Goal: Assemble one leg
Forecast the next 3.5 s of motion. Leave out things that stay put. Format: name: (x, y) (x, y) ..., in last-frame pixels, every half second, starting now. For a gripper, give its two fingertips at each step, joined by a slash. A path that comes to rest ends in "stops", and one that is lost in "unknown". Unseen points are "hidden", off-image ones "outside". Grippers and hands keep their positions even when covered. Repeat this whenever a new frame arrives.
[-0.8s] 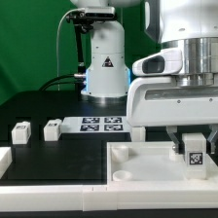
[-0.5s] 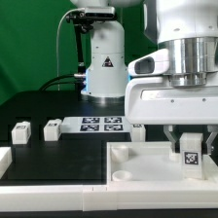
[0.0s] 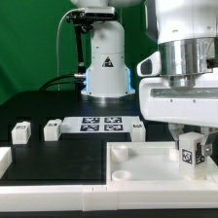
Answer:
white table leg with tags: (193, 156) (196, 156) (196, 156) (196, 156) (196, 156) (192, 155) (177, 155) (167, 155)
white square tabletop: (161, 166) (161, 165) (161, 165) (161, 165) (161, 165) (157, 164) (146, 162) (140, 160)
gripper: (187, 150)/(202, 153) (193, 148)/(202, 154) (179, 150)/(214, 156) (177, 152)/outside (176, 152)/outside (187, 152)/(206, 152) (169, 151)/(187, 154) (160, 150)/(177, 154)

